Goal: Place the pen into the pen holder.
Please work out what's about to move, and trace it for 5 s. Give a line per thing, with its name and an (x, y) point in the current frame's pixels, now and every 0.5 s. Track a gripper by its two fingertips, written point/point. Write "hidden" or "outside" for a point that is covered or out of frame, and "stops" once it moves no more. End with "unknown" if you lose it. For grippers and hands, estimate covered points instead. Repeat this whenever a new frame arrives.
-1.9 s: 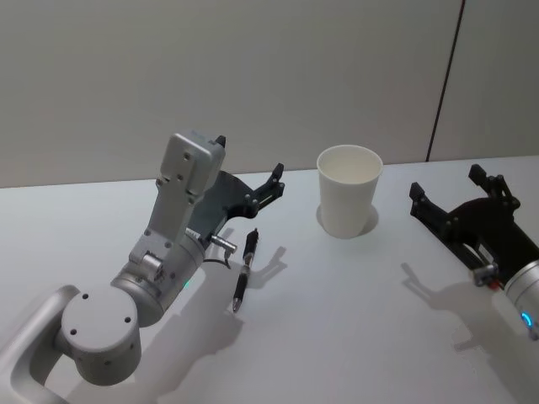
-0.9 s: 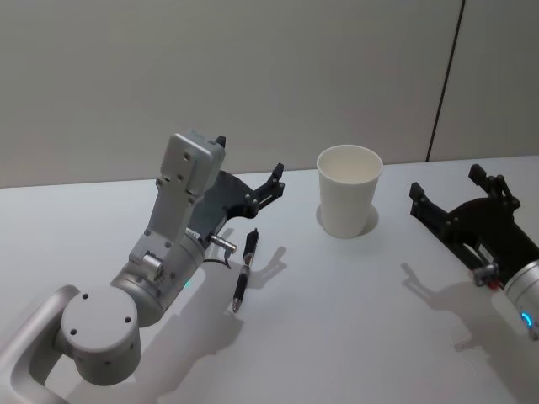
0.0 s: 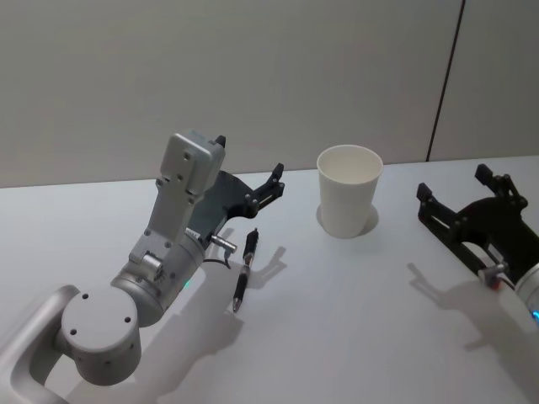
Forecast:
robot's right gripper: (422, 188)/(478, 169) (449, 194)/(507, 176) (470, 209)/(530, 192) (483, 219)/outside (481, 221)/outside (478, 222)/(535, 206) (467, 226)/(522, 209) (456, 226)/(509, 208) (443, 229)/(494, 211) (430, 239)/(479, 221) (426, 250)/(474, 233)

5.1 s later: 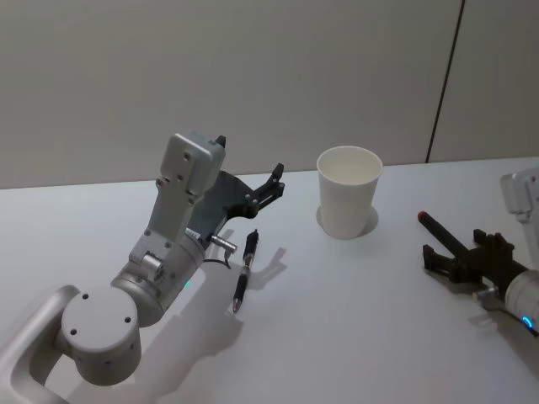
black marker with red ends: (459, 249) (458, 247) (457, 246) (456, 244) (467, 241) (468, 236) (466, 205) (460, 162) (440, 111) (392, 70) (353, 61)
robot's right gripper: (426, 251)/(474, 235) (427, 254)/(469, 240) (429, 255)/(467, 243) (445, 244)/(477, 238) (462, 238)/(472, 237) (464, 233)/(473, 231) (463, 207)/(473, 205) (458, 167)/(468, 163) (439, 121)/(450, 116) (392, 81)/(402, 74) (354, 74)/(364, 67)

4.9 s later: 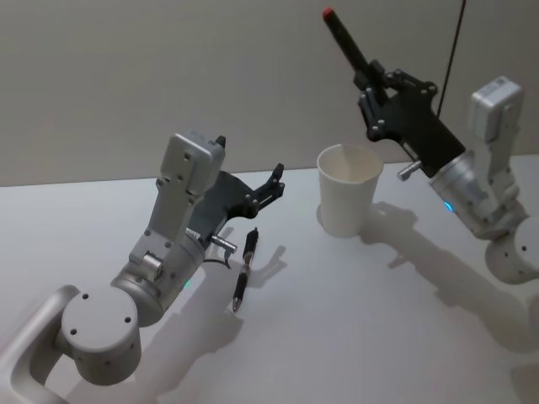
black marker with red ends: (356, 59) (338, 67) (327, 78) (324, 90) (326, 131) (326, 165) (324, 173) stops
white paper cup: (349, 190) (349, 190) (349, 190) (349, 190) (344, 189) (338, 188) stops
robot's right gripper: (360, 73)/(369, 66) (340, 80)/(350, 73) (329, 90)/(338, 83) (327, 102)/(335, 95) (324, 110)/(338, 99) (314, 119)/(347, 92) (312, 125)/(356, 89) (359, 121)/(408, 90) (369, 125)/(420, 96) (390, 142)/(443, 117) (404, 160)/(460, 140)

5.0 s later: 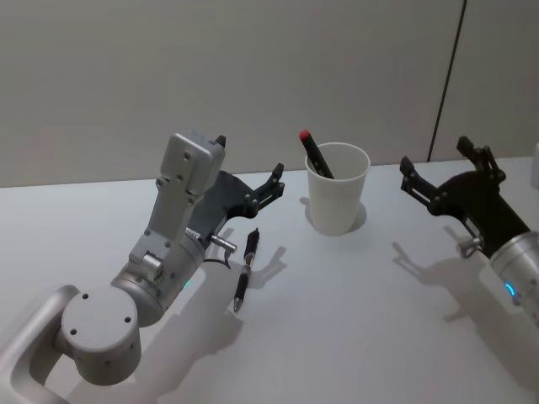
robot's left gripper: (224, 142)/(278, 169) (224, 142)/(277, 169) (224, 142)/(277, 169) (224, 149)/(277, 176) (213, 174)/(267, 197) (209, 207)/(263, 228) (214, 238)/(267, 257) (217, 258)/(270, 275) (221, 264)/(273, 280) (219, 267)/(271, 280) (217, 269)/(269, 281)
robot's right gripper: (404, 160)/(460, 140) (414, 183)/(471, 164) (415, 187)/(472, 169) stops

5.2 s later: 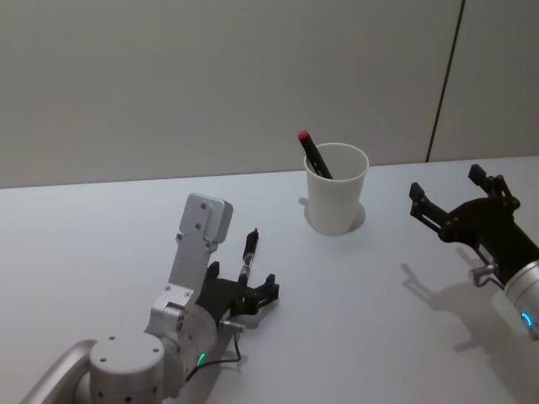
black and silver ballpoint pen: (245, 270) (245, 270) (245, 270) (245, 270) (245, 270) (245, 270) (249, 269) (254, 267) (252, 263) (232, 221) (236, 182)
robot's left gripper: (218, 269)/(270, 283) (230, 271)/(282, 288) (231, 271)/(283, 287) (229, 271)/(281, 286) (226, 270)/(278, 285) (228, 270)/(273, 282) (239, 273)/(261, 279) (245, 276)/(253, 278) (245, 271)/(252, 273) (225, 234)/(233, 235) (200, 188)/(209, 190)

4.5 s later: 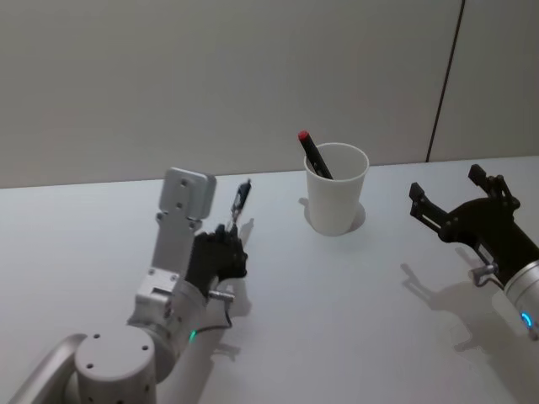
black and silver ballpoint pen: (232, 221) (236, 182) (239, 142) (277, 130) (328, 149) (344, 158) (351, 164) (358, 171) (367, 178) (375, 184) (376, 186)
robot's left gripper: (225, 234)/(233, 235) (200, 188)/(209, 190) (220, 156)/(228, 158) (261, 150)/(269, 153) (312, 168)/(319, 172) (336, 183)/(343, 186) (340, 186)/(346, 189) (337, 186)/(344, 190) (348, 194)/(354, 198) (354, 200)/(361, 204) (355, 201)/(362, 206)

